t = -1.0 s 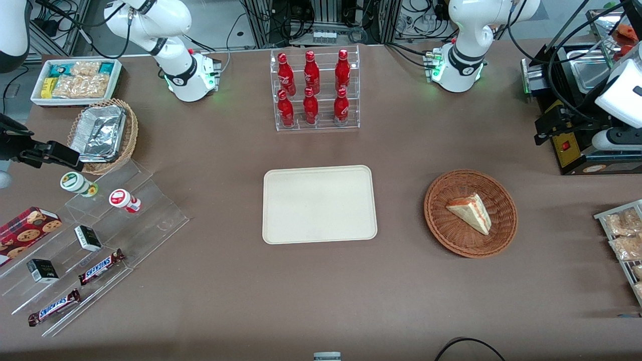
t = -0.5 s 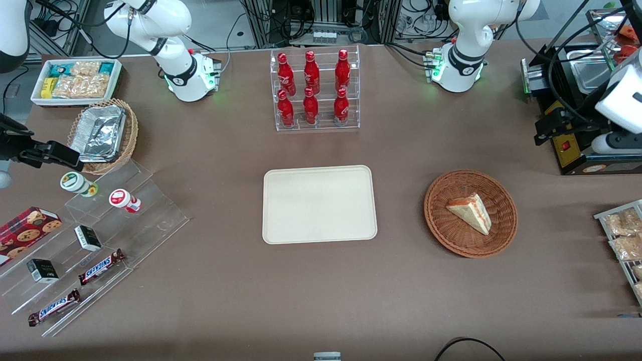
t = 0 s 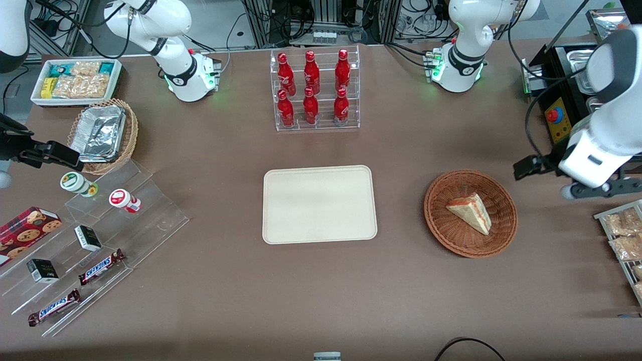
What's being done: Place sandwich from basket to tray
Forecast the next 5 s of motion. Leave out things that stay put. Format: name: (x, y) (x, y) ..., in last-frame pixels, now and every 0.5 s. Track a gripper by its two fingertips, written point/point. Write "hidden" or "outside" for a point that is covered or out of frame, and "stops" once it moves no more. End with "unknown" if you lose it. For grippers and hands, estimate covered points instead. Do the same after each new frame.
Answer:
triangular sandwich: (471, 213) (471, 213) (471, 213) (471, 213) (471, 214) (468, 215) (459, 215) (405, 213) (349, 208) (328, 204) (324, 203)
gripper: (518, 176)/(555, 172) (490, 198)/(520, 188) (476, 209)/(498, 194) (469, 216)/(489, 200) (461, 216)/(479, 201) (467, 211)/(475, 205) (473, 202)/(479, 199) (398, 199)/(404, 198) (340, 194)/(346, 194) (321, 183)/(326, 184) (320, 187)/(325, 188)

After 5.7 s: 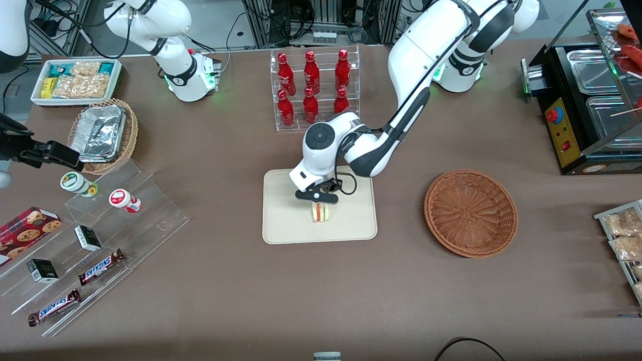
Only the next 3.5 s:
gripper: (318, 192)/(324, 193) (309, 196)/(334, 197) (335, 192)/(366, 187) (402, 178)/(438, 170) (471, 152)/(512, 149) (516, 139)/(558, 138) (534, 132)/(576, 131) (540, 131)/(583, 130)

